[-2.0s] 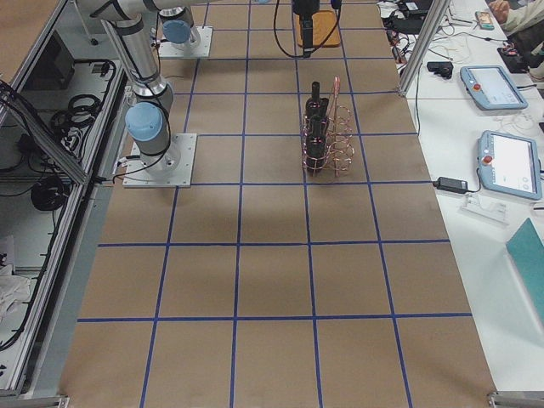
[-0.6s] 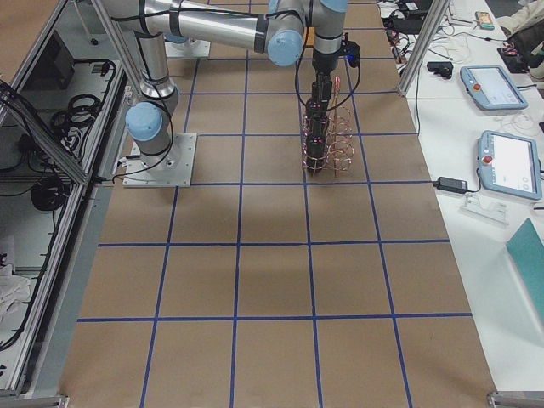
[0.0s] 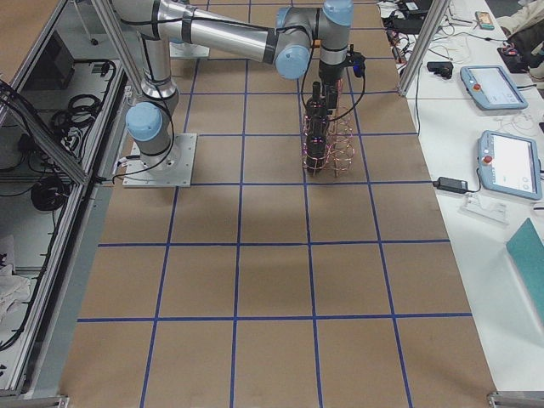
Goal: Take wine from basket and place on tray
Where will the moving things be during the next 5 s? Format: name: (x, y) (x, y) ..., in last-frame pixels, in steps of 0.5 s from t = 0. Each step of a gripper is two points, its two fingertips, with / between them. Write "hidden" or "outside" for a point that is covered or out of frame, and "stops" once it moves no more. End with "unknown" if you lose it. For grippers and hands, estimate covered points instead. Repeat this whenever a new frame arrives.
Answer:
dark wine bottle: (316, 128) (318, 128) (319, 128) (319, 128) (318, 128) (318, 128) (318, 126) (313, 113) (304, 88) (298, 76) (292, 67)
robot's right gripper: (325, 96)/(329, 113) (324, 101)/(327, 117) (324, 105)/(326, 116) (324, 104)/(326, 115) (322, 103)/(324, 114) (320, 104)/(322, 114) (320, 106)/(321, 113) (320, 97)/(322, 104) (307, 60)/(308, 66) (286, 30)/(287, 36) (282, 23)/(282, 28)

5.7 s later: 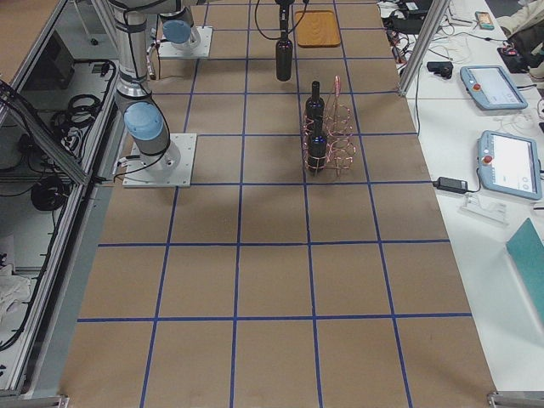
dark wine bottle: (284, 56) (283, 60) (282, 62) (283, 62) (283, 62) (283, 62) (283, 62) (283, 62) hidden hidden (324, 9)
robot's left gripper: outside outside outside outside outside (287, 19)/(289, 30) (285, 32)/(286, 43) (284, 38)/(284, 43) (291, 28)/(291, 33) (311, 1)/(310, 5) outside
robot's right gripper: (284, 32)/(283, 37) (283, 37)/(282, 42) (283, 40)/(282, 45) (290, 29)/(290, 42) (298, 40)/(303, 55) (294, 45)/(301, 60) stops

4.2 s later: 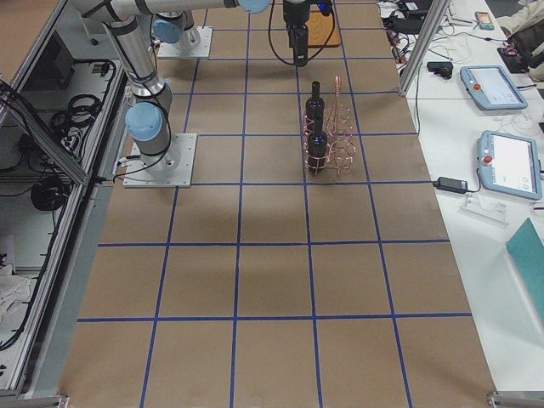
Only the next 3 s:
robot's left gripper: (300, 16)/(300, 20) outside outside outside outside outside outside

